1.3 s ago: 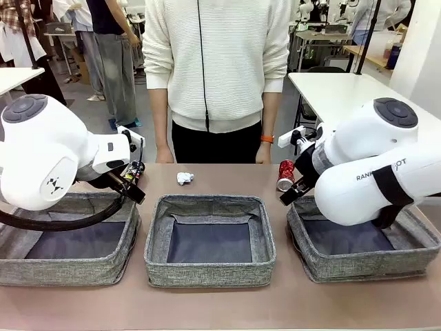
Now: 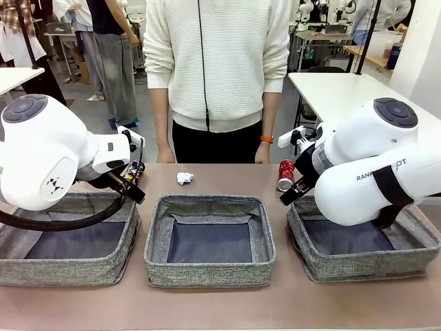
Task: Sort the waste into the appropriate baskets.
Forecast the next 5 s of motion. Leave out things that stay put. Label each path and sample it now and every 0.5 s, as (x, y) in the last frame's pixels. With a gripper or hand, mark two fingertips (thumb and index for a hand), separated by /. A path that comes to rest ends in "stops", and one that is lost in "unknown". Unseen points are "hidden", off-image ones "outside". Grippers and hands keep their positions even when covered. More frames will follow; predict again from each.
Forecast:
hand on the left: (172, 168)/(167, 176) (173, 168)/(167, 176) (173, 168)/(167, 176) (173, 168)/(167, 176) (173, 168)/(167, 176) (180, 153)/(187, 162) (190, 146)/(187, 160) stops
robot's left gripper: (140, 201)/(117, 187) (129, 149)/(100, 138) (138, 155)/(113, 147) outside outside/(12, 165) outside/(2, 164) outside/(5, 165) outside/(5, 166) (122, 158)/(100, 163) (146, 168)/(121, 169) (179, 158)/(148, 166)
robot's right gripper: (307, 185)/(285, 201) (334, 136)/(305, 148) (343, 134)/(312, 139) outside outside outside stops

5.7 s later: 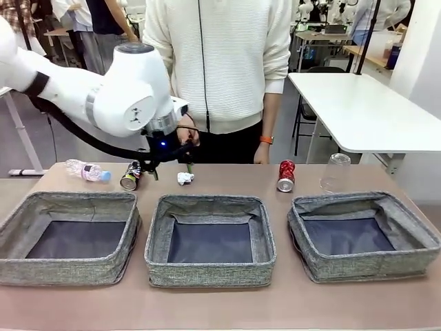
crumpled white paper: (185, 178) (185, 178) (185, 178) (185, 178) (185, 178) (185, 178) (185, 178) (185, 178) (183, 178) (184, 179) (173, 174)
robot's left gripper: (188, 171)/(157, 177) (206, 169)/(177, 174) (208, 161)/(181, 165) (201, 168)/(174, 171) (200, 176)/(173, 178) (196, 173)/(170, 174) (197, 178)/(172, 180) (196, 180)/(173, 181) (191, 179)/(176, 180) (188, 179)/(183, 179) (175, 182)/(171, 182)

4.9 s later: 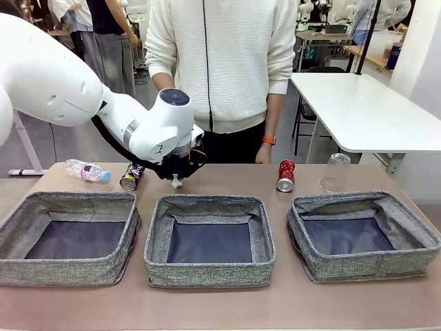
crumpled white paper: (176, 181) (161, 143) (170, 144) (184, 135) (215, 89) (233, 61) stops
hand on the left: (194, 146)/(189, 161) (183, 165)/(177, 172) (173, 166)/(168, 174) (165, 166)/(161, 174) (165, 166)/(161, 174) (168, 166)/(164, 174) (175, 166)/(170, 174) (181, 166)/(177, 174) stops
hand on the right: (257, 168)/(262, 176) (264, 168)/(269, 177) (257, 169)/(262, 177) (252, 169)/(257, 177) (253, 170)/(258, 179) (255, 171)/(260, 179) (259, 171)/(263, 179) (262, 170)/(266, 179) (256, 152)/(256, 159) (302, 144)/(319, 161) (311, 160)/(336, 178)
robot's left gripper: (178, 183)/(174, 183) (166, 148)/(160, 148) (163, 146)/(157, 147) (194, 138)/(188, 139) (245, 63)/(237, 65) (236, 66)/(229, 68) (239, 70)/(232, 72) stops

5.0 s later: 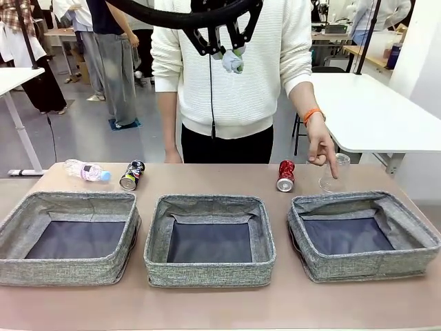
crumpled white paper: (232, 61) (283, 105) (316, 141) (338, 173) (359, 204) (357, 200) (359, 257) (356, 255) (354, 254) (351, 253) (348, 252)
hand on the right: (311, 160)/(336, 178) (309, 159)/(333, 178) (309, 159)/(332, 178) (309, 160)/(333, 178) (309, 160)/(333, 178) (308, 160)/(331, 178) (307, 159)/(330, 177) (299, 161)/(319, 177) (292, 162)/(309, 177) (284, 164)/(298, 178) (277, 166)/(288, 178)
robot's left gripper: (239, 70)/(232, 71) (262, 77)/(254, 79) (359, 182)/(350, 184) (380, 222)/(372, 222) (368, 208)/(361, 208) (380, 197)/(340, 197) (373, 194)/(336, 195) (337, 172)/(295, 174) (185, 112)/(154, 131) (26, 128)/(16, 171) (26, 128)/(16, 171)

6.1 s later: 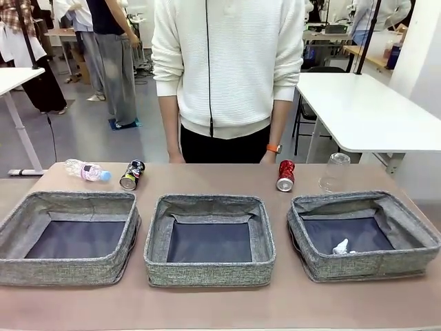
hand on the right: (260, 170)/(265, 179) (259, 149)/(266, 160) (267, 135)/(282, 155) (267, 136)/(283, 155) (267, 136)/(283, 155) (267, 136)/(283, 156) (266, 136)/(282, 156) stops
robot's left gripper: outside (35, 127)/(23, 170) (29, 127)/(18, 170) (31, 136)/(19, 177) (24, 151)/(18, 188) (28, 148)/(20, 185) stops
robot's right gripper: outside outside outside outside (328, 181)/(297, 172) (338, 182)/(305, 173) (320, 168)/(292, 161) (307, 177)/(280, 170) (303, 190)/(277, 182) (299, 189)/(276, 182) (290, 186)/(287, 185)

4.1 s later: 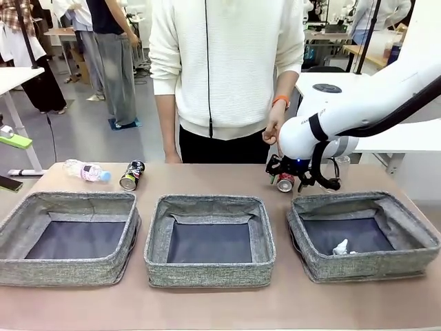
crushed red can: (286, 176) (286, 176) (287, 176) (289, 174) (294, 169) (300, 166) (306, 163) (271, 122) (225, 66) (230, 60) (229, 63)
hand on the left: (181, 165)/(175, 174) (181, 165)/(175, 174) (181, 165)/(175, 174) (180, 165)/(174, 174) (177, 166)/(172, 174) (172, 166)/(167, 174) (166, 166)/(162, 174) (165, 166)/(161, 174) (168, 166)/(163, 174) (176, 166)/(171, 174) (180, 166)/(174, 174)
hand on the right: (265, 137)/(280, 157) (265, 137)/(280, 157) (264, 137)/(279, 157) (262, 136)/(277, 156) (258, 140)/(270, 158) (253, 152)/(262, 166) (249, 164)/(255, 173) (248, 168)/(252, 177) (250, 168)/(255, 177) (256, 169)/(261, 177) (260, 170)/(264, 178)
robot's right gripper: (301, 190)/(275, 182) (294, 189)/(280, 184) (296, 188)/(281, 183) (296, 188)/(282, 183) (309, 167)/(295, 161) (340, 163)/(318, 162) (336, 177)/(314, 178) (269, 147)/(244, 145) (241, 89)/(211, 86) (242, 84)/(213, 81) (242, 85)/(213, 82)

